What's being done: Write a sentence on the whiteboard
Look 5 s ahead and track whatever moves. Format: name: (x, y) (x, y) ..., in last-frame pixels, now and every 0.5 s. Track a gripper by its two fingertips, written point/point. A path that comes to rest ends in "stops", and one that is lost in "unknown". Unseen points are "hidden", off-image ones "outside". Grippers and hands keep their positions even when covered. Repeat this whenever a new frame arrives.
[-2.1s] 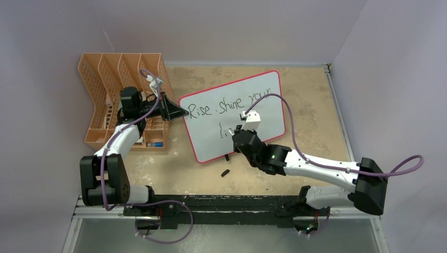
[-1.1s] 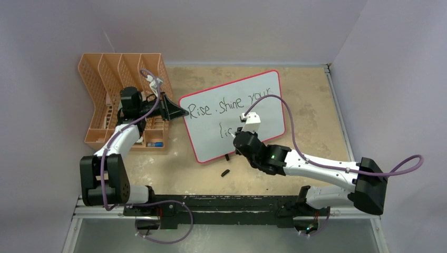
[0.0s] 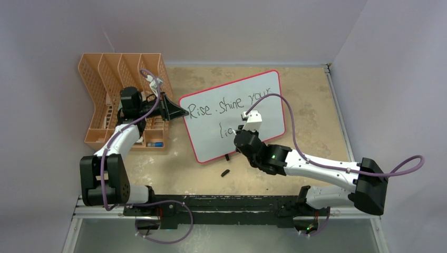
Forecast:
white marker: (240, 136) (240, 138) (240, 141) (240, 145) (240, 146) (238, 145) (240, 141) (244, 133) (242, 129) stops
robot's right gripper: (237, 135)/(239, 135) (237, 136)/(239, 136) (237, 140)/(239, 139) (238, 143)/(240, 143) (237, 145)/(239, 145) (234, 144)/(236, 143) (236, 139)/(238, 138) (241, 130)/(243, 130) (239, 127)/(241, 126) stops

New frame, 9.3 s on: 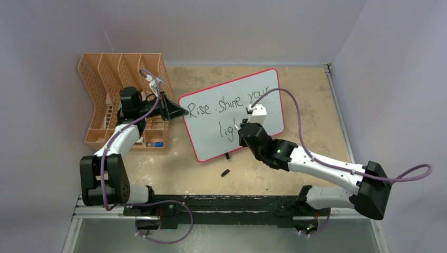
white marker: (242, 133) (244, 132) (246, 133) (249, 134) (251, 133) (250, 131) (249, 131) (249, 130) (251, 129) stops
robot's right gripper: (240, 130)/(242, 130) (241, 129)/(243, 129) (244, 130)/(246, 130) (245, 134)/(248, 134) (249, 131)/(251, 131) (247, 128)/(249, 128) (246, 128)/(248, 128) (247, 127)/(249, 127) (248, 126)/(250, 126) stops

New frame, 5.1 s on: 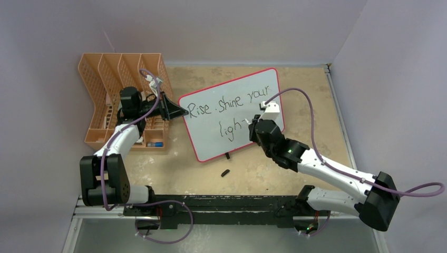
white marker: (253, 128) (251, 127) (251, 128) (251, 130) (252, 132) (254, 133) (255, 131) (258, 127) (261, 126) (266, 127) (267, 129)
robot's left gripper: (187, 111)/(188, 111) (187, 111)/(188, 111) (187, 111)/(188, 111) (187, 111)/(188, 111) (187, 111)/(188, 111) (187, 111)/(188, 111) (187, 111)/(188, 111) (183, 108)/(186, 109) (170, 108)/(181, 108) (194, 132)/(206, 137) (214, 162)/(224, 169)
robot's right gripper: (250, 125)/(252, 125) (249, 124)/(251, 124) (248, 125)/(250, 125) (249, 128)/(251, 128) (249, 129)/(251, 129) (250, 131)/(252, 131) (252, 128)/(254, 128) (256, 124)/(258, 124) (260, 125)/(262, 125) (265, 126)/(267, 126) (266, 128)/(268, 128)

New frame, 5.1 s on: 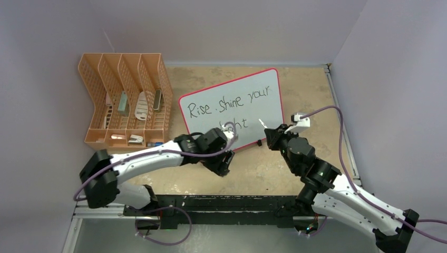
white marker: (267, 129) (268, 129) (268, 129) (268, 129) (266, 126) (257, 125) (245, 128) (233, 132) stops
black marker cap: (225, 173) (225, 173) (226, 173) (227, 170) (225, 154) (214, 131) (213, 125) (213, 119) stops
robot's left gripper: (216, 165)/(226, 172) (225, 167)/(231, 172) (227, 170)/(230, 173) (228, 170)/(229, 172) (227, 148)/(228, 149) (211, 123)/(213, 122) (208, 117)/(208, 115) (209, 116)/(209, 115) stops
robot's right gripper: (266, 128)/(268, 128) (267, 128)/(269, 128) (267, 128)/(269, 128) (267, 128)/(269, 128) (266, 124)/(268, 124) (253, 125)/(255, 125) (240, 130)/(241, 129) (231, 134)/(233, 132) stops

